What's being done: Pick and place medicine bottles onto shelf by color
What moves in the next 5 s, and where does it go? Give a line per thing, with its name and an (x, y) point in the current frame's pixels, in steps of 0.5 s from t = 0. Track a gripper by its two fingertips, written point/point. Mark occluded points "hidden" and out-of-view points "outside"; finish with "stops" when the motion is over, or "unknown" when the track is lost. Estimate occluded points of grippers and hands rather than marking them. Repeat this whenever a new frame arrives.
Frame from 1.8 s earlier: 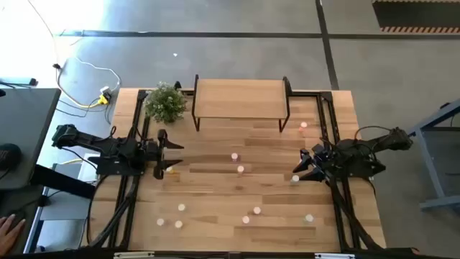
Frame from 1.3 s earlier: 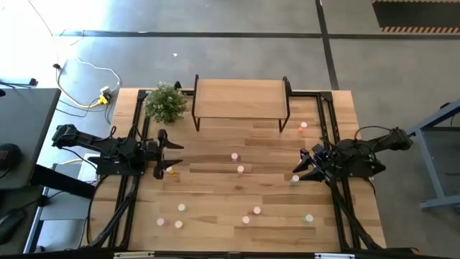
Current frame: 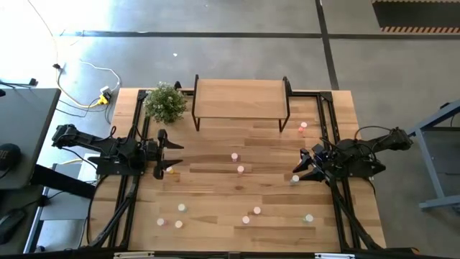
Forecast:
robot's left gripper: (184, 149)/(183, 161) (184, 149)/(183, 161) (184, 149)/(183, 160) (182, 142)/(181, 152) (181, 133)/(182, 144) (180, 147)/(180, 159) (177, 166)/(178, 177) (168, 178)/(172, 188) (165, 183)/(172, 191) (164, 175)/(172, 181) (166, 170)/(175, 175)
robot's right gripper: (299, 179)/(293, 173) (299, 179)/(293, 173) (299, 179)/(293, 173) (299, 179)/(293, 173) (297, 175)/(292, 169) (295, 173)/(290, 167) (294, 172)/(290, 166) stops

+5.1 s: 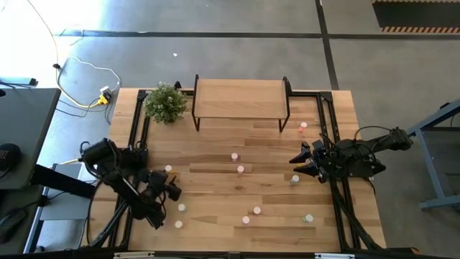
orange bottle with white cap: (170, 170) (170, 170) (170, 170) (170, 170) (170, 170) (172, 170) (179, 169) (193, 156) (206, 134) (210, 102) (203, 79)
robot's left gripper: (166, 169)/(175, 174) (166, 165)/(175, 170) (166, 164)/(174, 168) (168, 165)/(172, 167) (169, 165)/(173, 167) (171, 165)/(175, 168) (181, 165)/(184, 167) (196, 155)/(199, 158) (211, 131)/(214, 135) (212, 97)/(215, 101) (205, 76)/(209, 79)
robot's right gripper: (293, 170)/(289, 163) (293, 169)/(289, 162) (293, 169)/(289, 162) (293, 169)/(289, 162) (293, 169)/(289, 163) (293, 169)/(289, 162) (293, 169)/(289, 162) (292, 168)/(289, 161) (292, 165)/(289, 158) (291, 162)/(289, 155) (290, 152)/(289, 146)

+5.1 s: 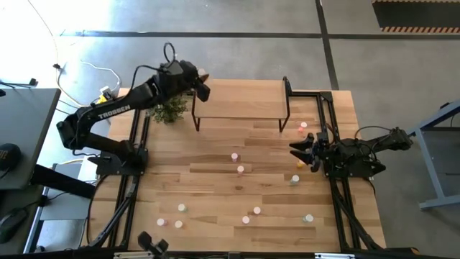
orange bottle with white cap: (202, 76) (208, 66) (208, 76) (208, 82) hidden hidden hidden hidden hidden (209, 84) (209, 84)
robot's left gripper: (204, 72)/(207, 75) (210, 65)/(213, 68) (211, 80)/(214, 83) (208, 82)/(212, 84) (206, 82)/(209, 85) (207, 82)/(211, 85) (208, 83)/(211, 85) (206, 82)/(213, 86) (206, 76)/(214, 81) (202, 68)/(210, 74) (209, 102)/(214, 111)

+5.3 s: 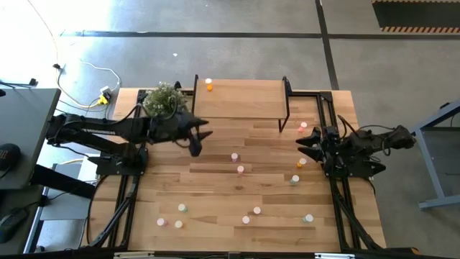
pink bottle with white cap: (241, 170) (241, 170) (241, 170) (241, 170) (241, 170) (241, 170) (241, 170) (241, 170) (240, 171) (237, 173) (233, 156)
robot's left gripper: (209, 123)/(212, 132) (208, 149)/(210, 159) (202, 149)/(203, 160) (197, 156)/(197, 167) stops
robot's right gripper: (297, 149)/(295, 142) (283, 158)/(284, 149) (269, 169)/(270, 161) (258, 175)/(259, 167) (246, 178)/(249, 168) (242, 176)/(246, 166) (237, 174)/(241, 165) (236, 174)/(239, 166) (237, 172)/(239, 168) (234, 177)/(235, 173) (223, 163)/(224, 157)

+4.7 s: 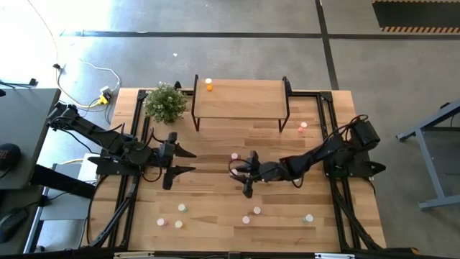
pink bottle with white cap: (234, 173) (232, 145) (229, 117) (229, 95) (232, 83) (236, 71) (233, 79) (231, 86) stops
robot's right gripper: (230, 176)/(231, 171) (219, 151)/(221, 145) (219, 119)/(221, 114) (228, 91)/(230, 86) (235, 77)/(238, 74) (234, 69)/(236, 65) (229, 82)/(231, 78) (228, 89)/(229, 85) stops

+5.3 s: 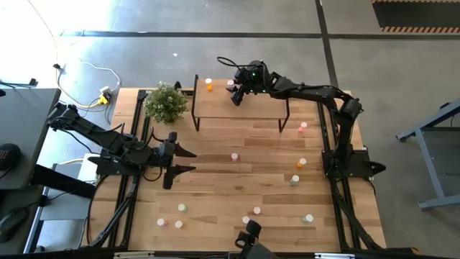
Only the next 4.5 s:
robot's left gripper: (197, 157)/(196, 168) (197, 157)/(196, 168) (197, 157)/(196, 168) (195, 160)/(194, 171) (186, 173)/(185, 184) (169, 193)/(164, 204) (157, 201)/(152, 211) (155, 209)/(150, 219) (157, 209)/(154, 219) (159, 213)/(156, 223)
robot's right gripper: (226, 89)/(230, 83) (225, 83)/(229, 77) (229, 82)/(233, 75) (240, 111)/(244, 102) (242, 145)/(244, 136) (247, 164)/(250, 155) (250, 169)/(254, 160) stops

